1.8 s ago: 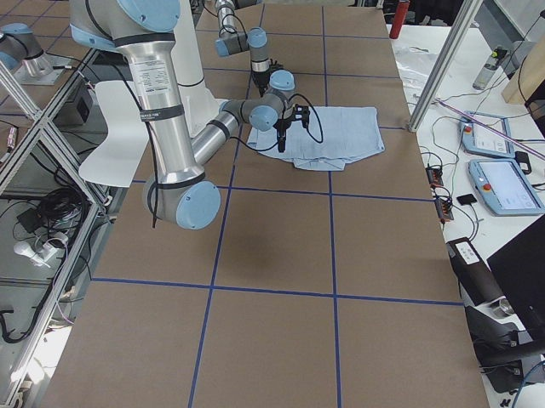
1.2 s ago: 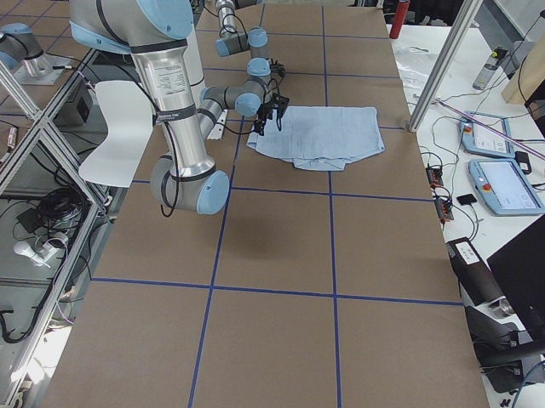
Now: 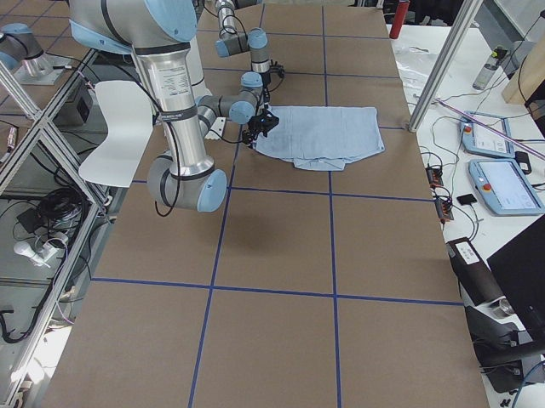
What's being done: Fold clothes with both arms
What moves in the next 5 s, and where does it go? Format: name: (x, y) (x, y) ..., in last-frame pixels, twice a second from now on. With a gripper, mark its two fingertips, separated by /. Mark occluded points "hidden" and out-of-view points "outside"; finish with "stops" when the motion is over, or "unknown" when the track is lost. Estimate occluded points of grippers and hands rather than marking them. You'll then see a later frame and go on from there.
robot's left gripper: (266, 109)/(266, 109) (266, 109)/(266, 109) (266, 109)/(266, 109) (267, 109)/(267, 109) (267, 109)/(267, 109) (267, 109)/(267, 109) (267, 109)/(267, 109) (267, 109)/(267, 109) (267, 108)/(267, 108) (264, 102)/(265, 102) (259, 93)/(259, 93)
robot's right gripper: (265, 137)/(251, 148) (263, 139)/(252, 148) (263, 139)/(253, 147) (262, 140)/(254, 146) (261, 140)/(254, 146) (261, 141)/(253, 146) (258, 143)/(256, 145) (257, 143)/(257, 143) (257, 139)/(257, 139) (255, 136)/(255, 136) (251, 129)/(251, 129)

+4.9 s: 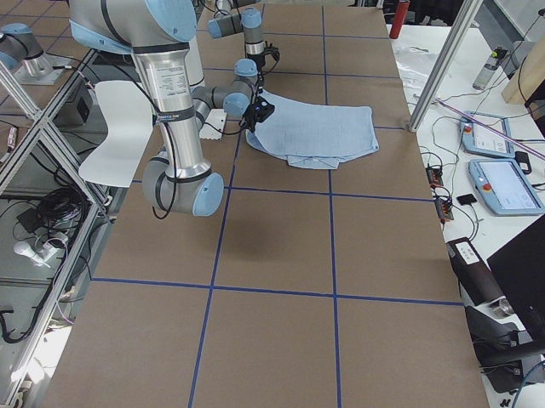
light blue shirt: (311, 132) (296, 130) (286, 129) (285, 130) (284, 130) (286, 130) (289, 131) (292, 131) (294, 130) stops
robot's left gripper: (260, 93)/(260, 94) (249, 92)/(249, 92) (229, 80)/(229, 80) (228, 78)/(228, 79) (260, 79)/(260, 79) (284, 91)/(284, 91) (304, 95)/(304, 95) (317, 99)/(317, 99) (320, 103)/(320, 103) (323, 100)/(323, 100) (326, 93)/(329, 98)
robot's right gripper: (252, 131)/(252, 131) (239, 117)/(239, 117) (221, 102)/(221, 102) (228, 103)/(228, 103) (264, 109)/(264, 109) (299, 119)/(299, 119) (317, 129)/(317, 129) (323, 132)/(323, 133) (326, 132)/(326, 132) (331, 131)/(328, 135) (338, 121)/(329, 133)

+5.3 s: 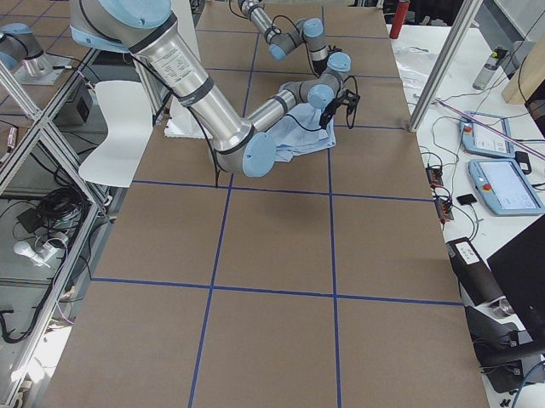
robot's left gripper: (325, 88)/(329, 96) (325, 82)/(328, 90) (325, 81)/(328, 89) (325, 81)/(328, 89) (325, 81)/(327, 89) (325, 81)/(327, 89) (325, 81)/(327, 89) (324, 81)/(327, 90) (327, 79)/(330, 87) (329, 76)/(333, 84) (331, 75)/(334, 83)
robot's right gripper: (331, 114)/(323, 128) (315, 121)/(314, 136) (309, 129)/(310, 143) (307, 134)/(308, 143) (306, 137)/(308, 146) (308, 141)/(308, 142) (317, 140)/(317, 140) (323, 144)/(323, 144) (324, 133)/(325, 144) (316, 127)/(319, 141) (322, 123)/(325, 136)

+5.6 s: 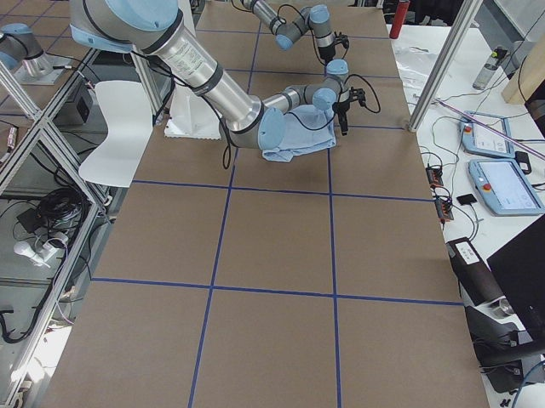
robot's left gripper: (331, 74)/(334, 82) (333, 68)/(336, 75) (337, 34)/(336, 42) outside/(326, 7) outside/(315, 0) outside/(313, 1) outside outside stops
robot's right gripper: (341, 122)/(344, 135) (356, 116)/(358, 131) (367, 143)/(374, 159) (364, 196)/(374, 218) (342, 226)/(349, 253) (335, 240)/(341, 266) (319, 246)/(323, 274) (312, 249)/(313, 277) (305, 260)/(303, 290) (299, 267)/(297, 298) (300, 252)/(297, 283)

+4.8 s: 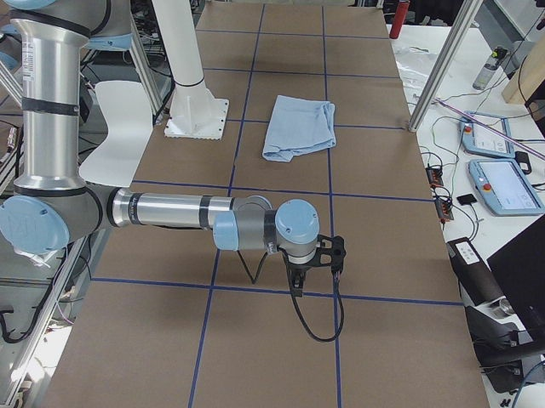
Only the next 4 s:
robot's right gripper: (301, 258)/(299, 289) (298, 253)/(294, 284) (297, 256)/(293, 287) (297, 261)/(293, 292) (292, 260)/(290, 291) (288, 258)/(287, 288) stops

